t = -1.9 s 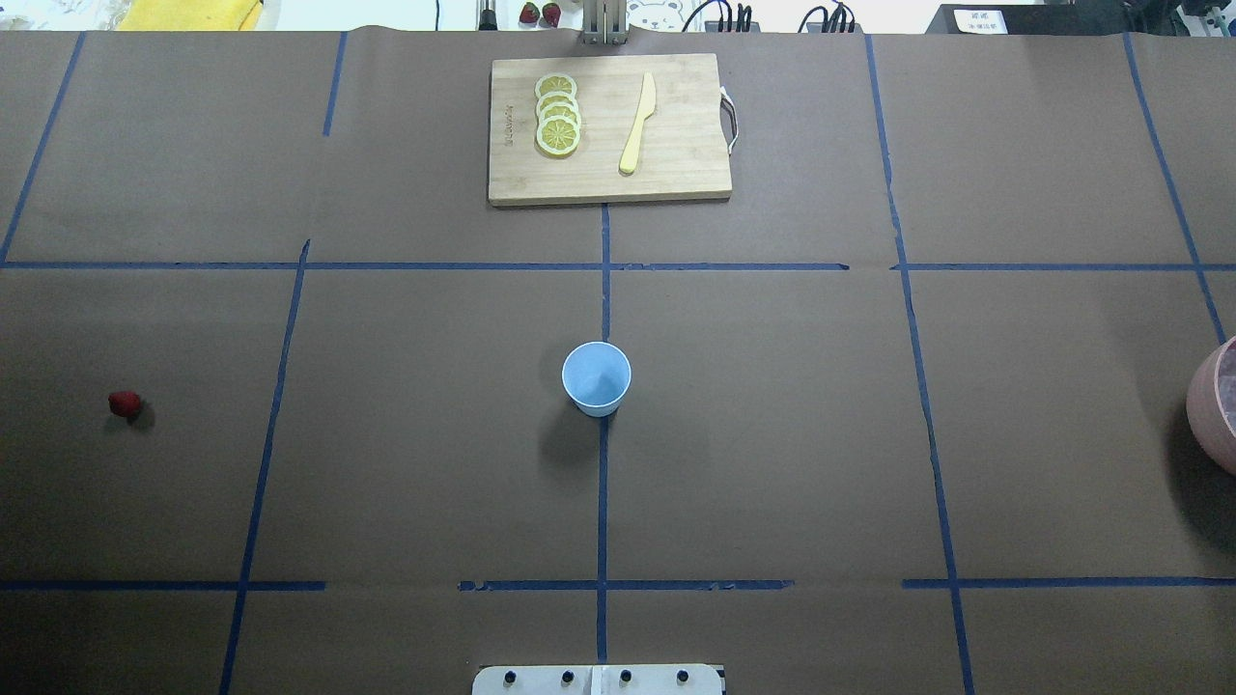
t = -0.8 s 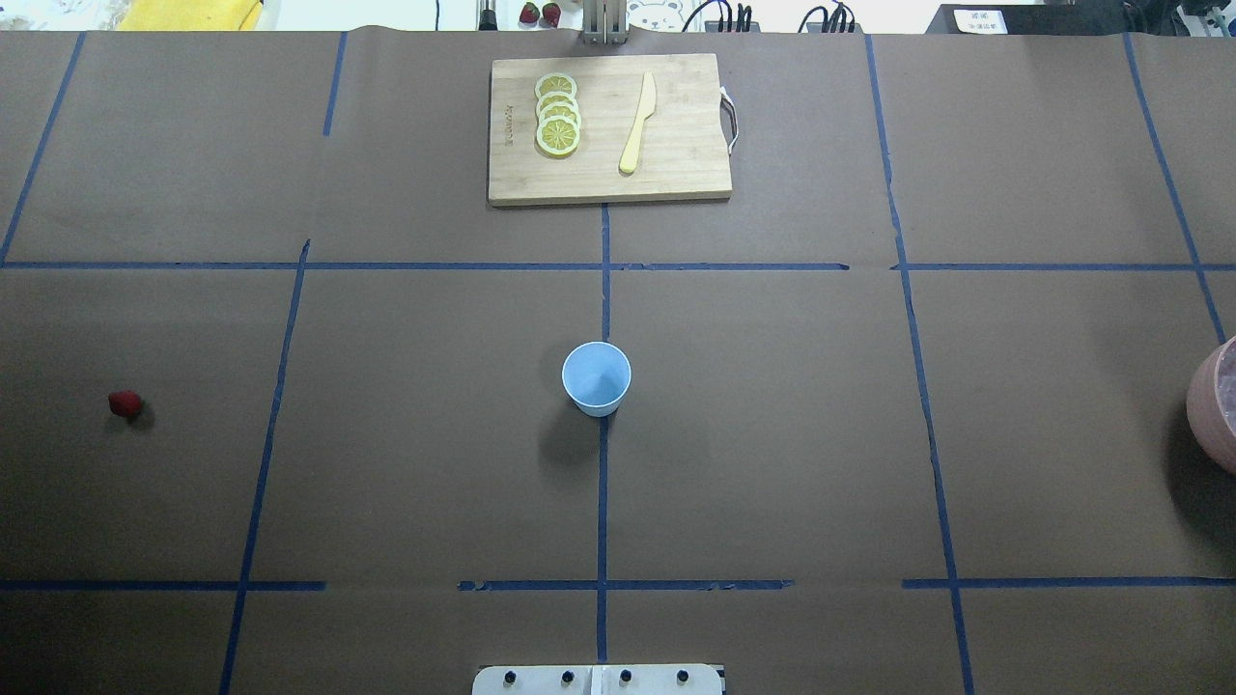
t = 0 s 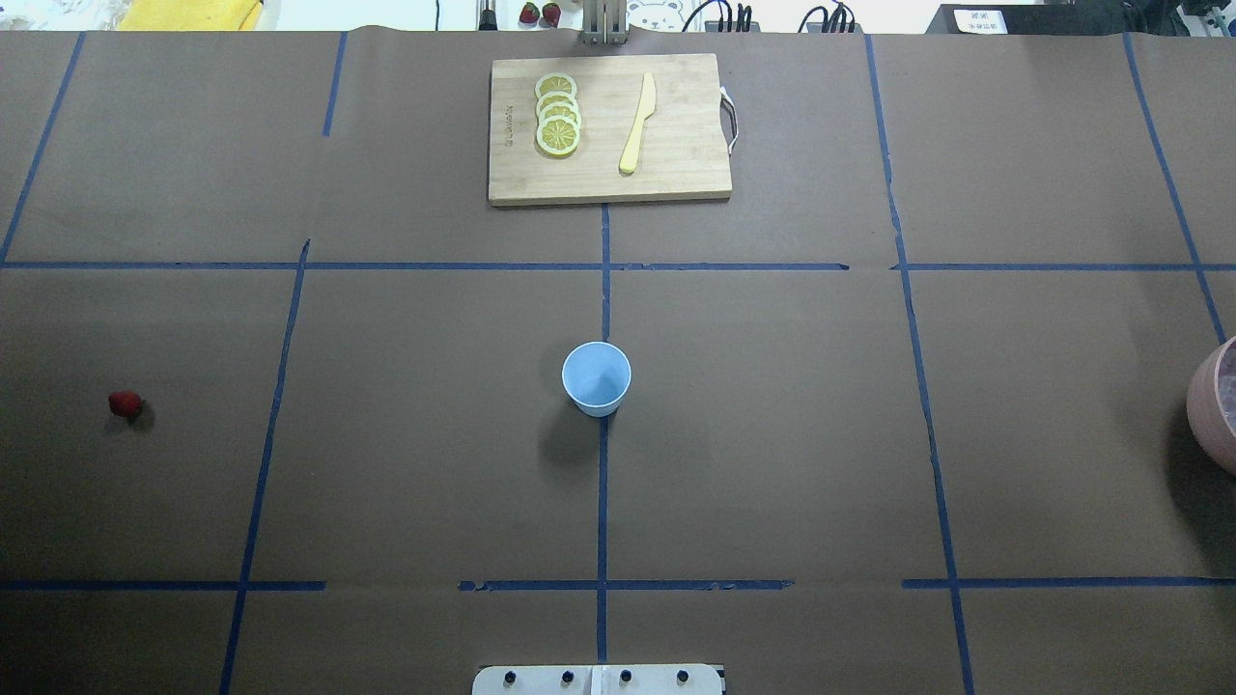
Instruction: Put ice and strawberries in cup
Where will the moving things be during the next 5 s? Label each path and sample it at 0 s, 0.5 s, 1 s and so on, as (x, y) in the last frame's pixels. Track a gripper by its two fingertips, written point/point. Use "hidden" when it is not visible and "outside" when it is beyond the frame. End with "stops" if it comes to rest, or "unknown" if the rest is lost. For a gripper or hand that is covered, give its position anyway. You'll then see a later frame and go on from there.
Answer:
clear ice cube: hidden hidden hidden hidden hidden hidden (1157, 270) (945, 304) (756, 346) hidden hidden
right gripper: outside outside outside outside outside outside (1161, 276)/(1155, 263) (943, 308)/(946, 296) (747, 348)/(765, 342) (611, 366)/(631, 365) (585, 378)/(605, 378)

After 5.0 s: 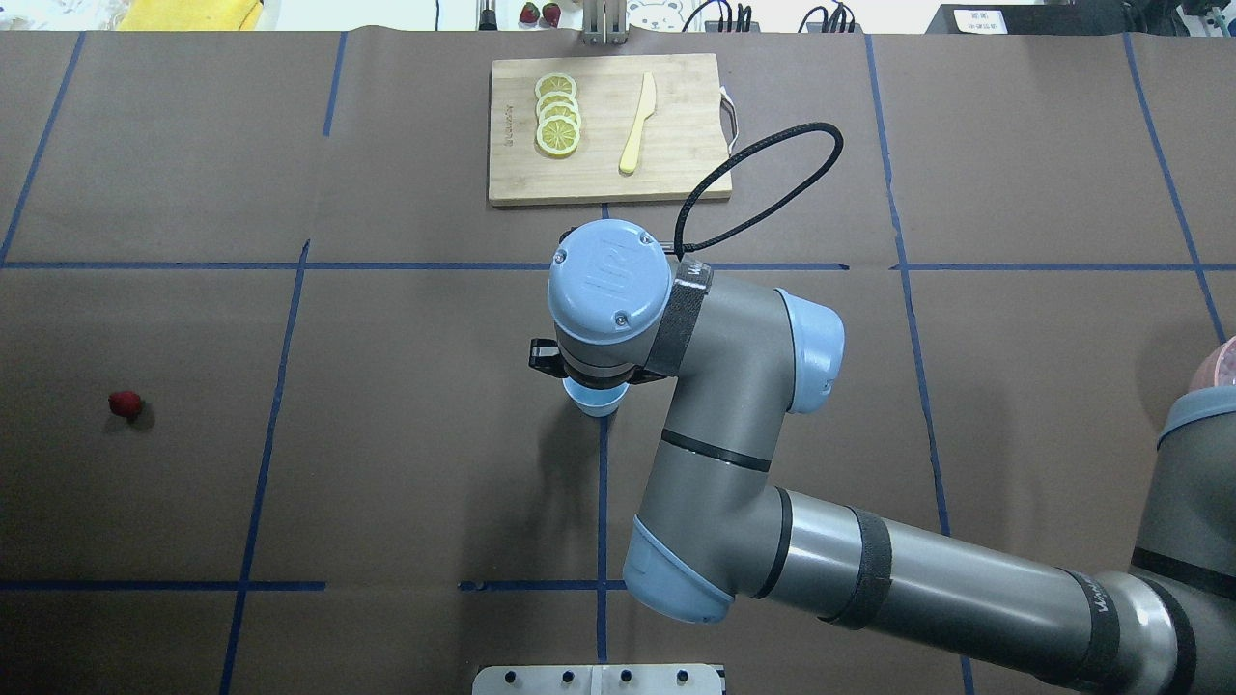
right gripper: (585, 378)/(605, 378) (578, 378)/(610, 378) (656, 346)/(689, 345) (811, 328)/(830, 314) (1025, 323)/(1022, 303) (1207, 361)/(1192, 345) outside outside outside outside outside

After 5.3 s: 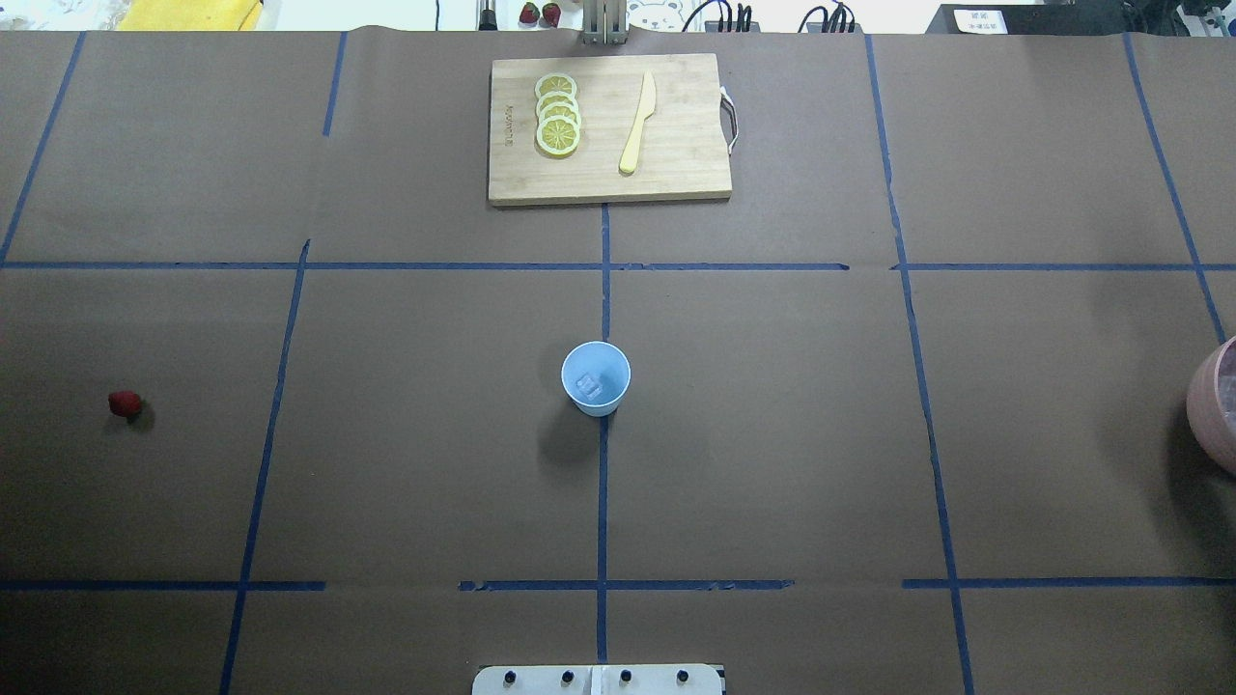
clear ice cube: hidden hidden hidden hidden hidden hidden (1034, 314) (820, 331) (646, 357) hidden (599, 380)
right gripper: outside outside outside outside outside outside (1029, 320)/(1033, 308) (809, 334)/(829, 330) (633, 357)/(661, 358) (584, 370)/(609, 373) (581, 373)/(610, 376)

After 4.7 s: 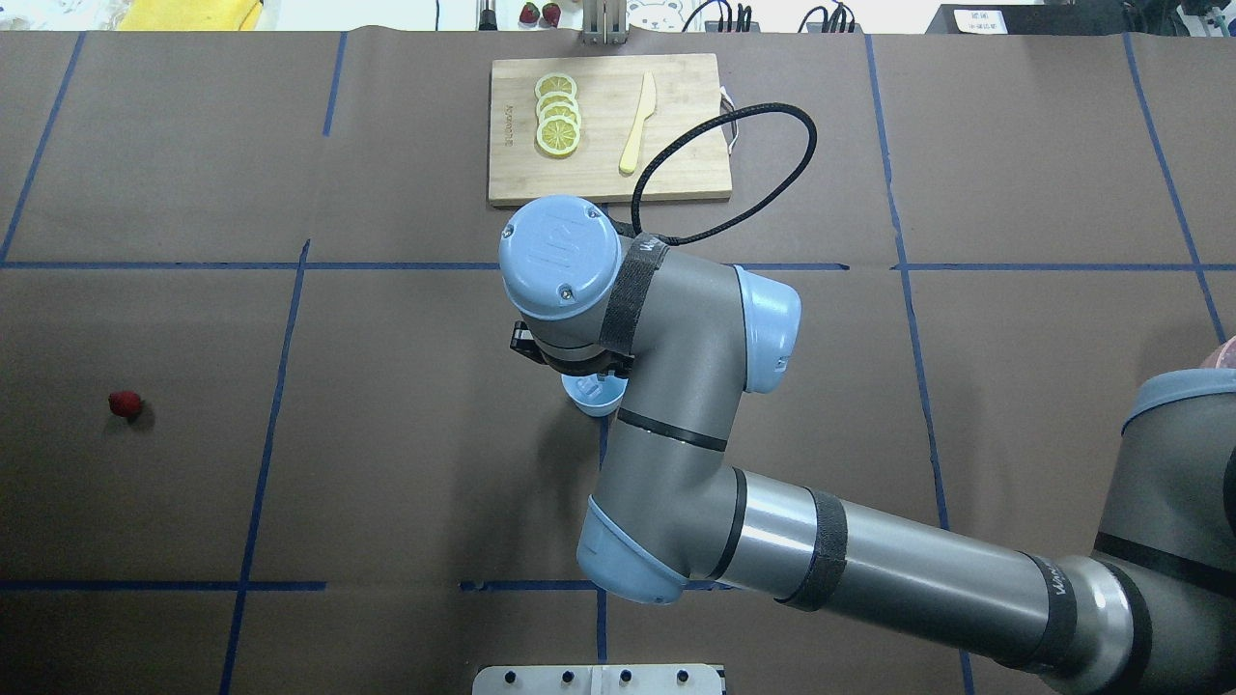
right gripper: (583, 373)/(606, 376) (581, 369)/(615, 373) (599, 344)/(637, 349) (759, 321)/(789, 316) (966, 312)/(972, 294) (1149, 322)/(1140, 305) outside outside outside outside outside

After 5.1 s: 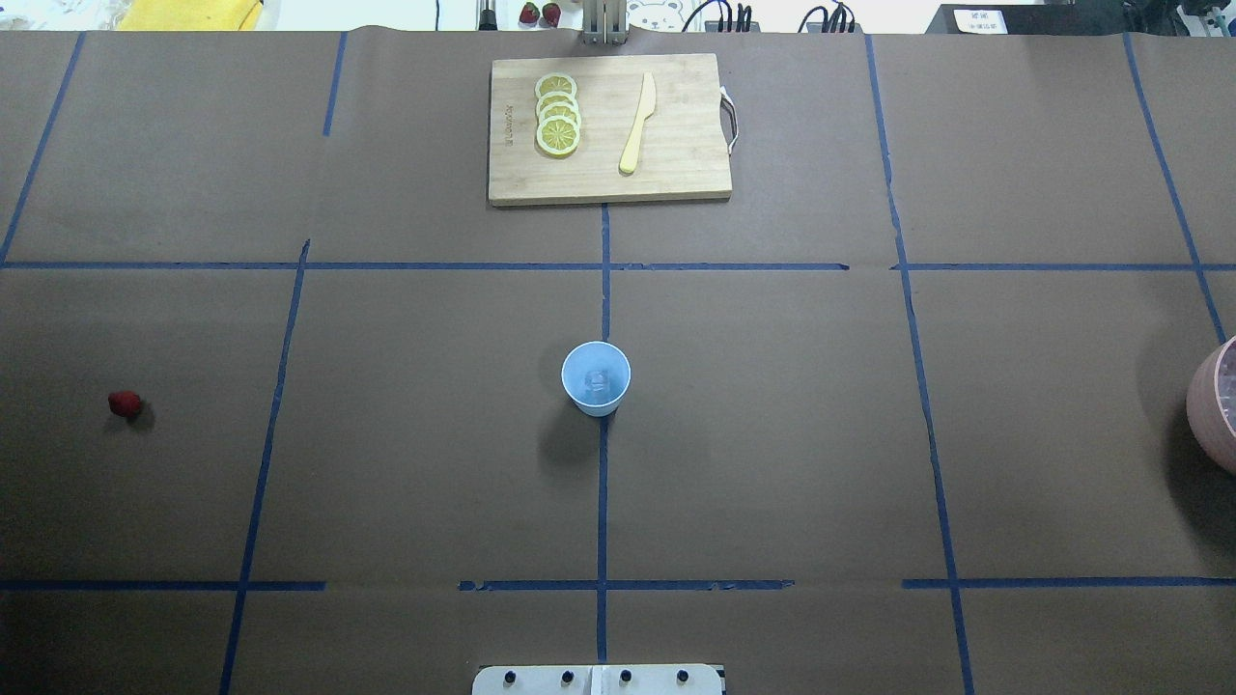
clear ice cube: hidden hidden (1123, 294) (911, 304) hidden hidden hidden hidden hidden (585, 382) (585, 382)
right gripper: outside outside (1126, 303)/(1123, 288) (908, 310)/(913, 297) (778, 333)/(789, 325) (655, 357)/(671, 354) (585, 372)/(604, 372) (583, 376)/(603, 376) (579, 367)/(614, 368) (646, 306)/(680, 308) (812, 233)/(839, 227)

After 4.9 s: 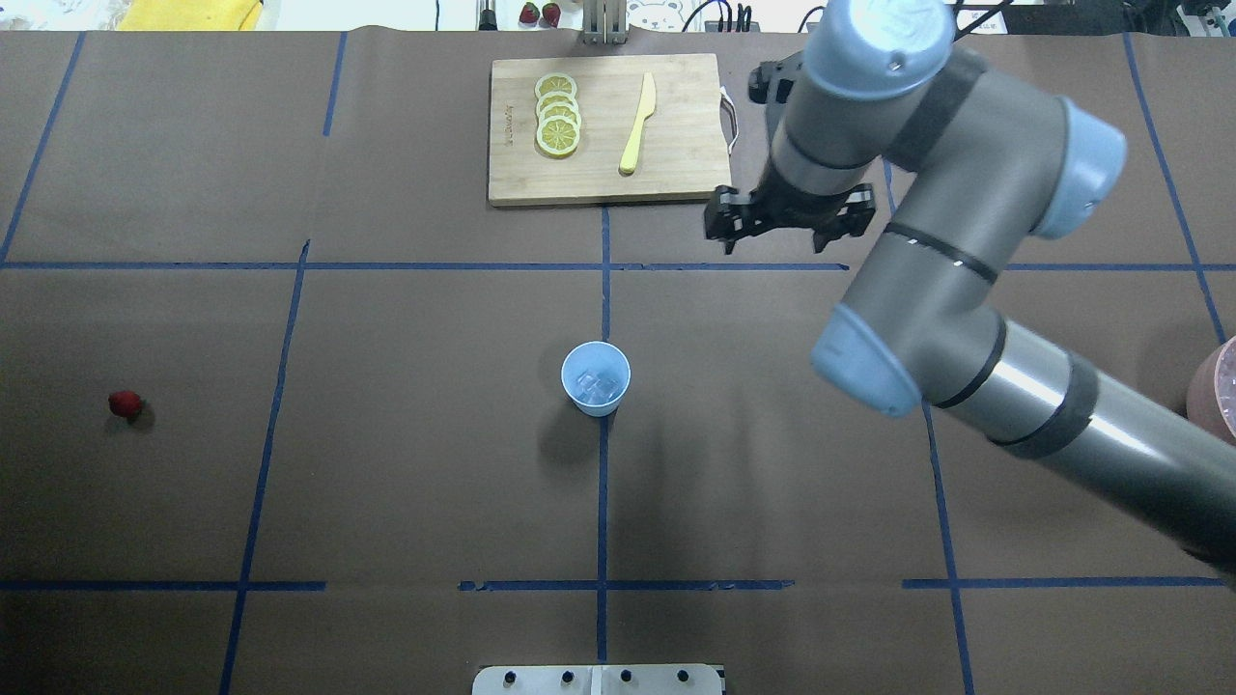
right gripper: (755, 243)/(788, 241) (976, 205)/(986, 187) outside outside outside outside outside outside outside outside outside
left gripper: outside outside outside outside outside outside (106, 380)/(110, 365) (125, 395)/(129, 379) (141, 410)/(145, 394) stops

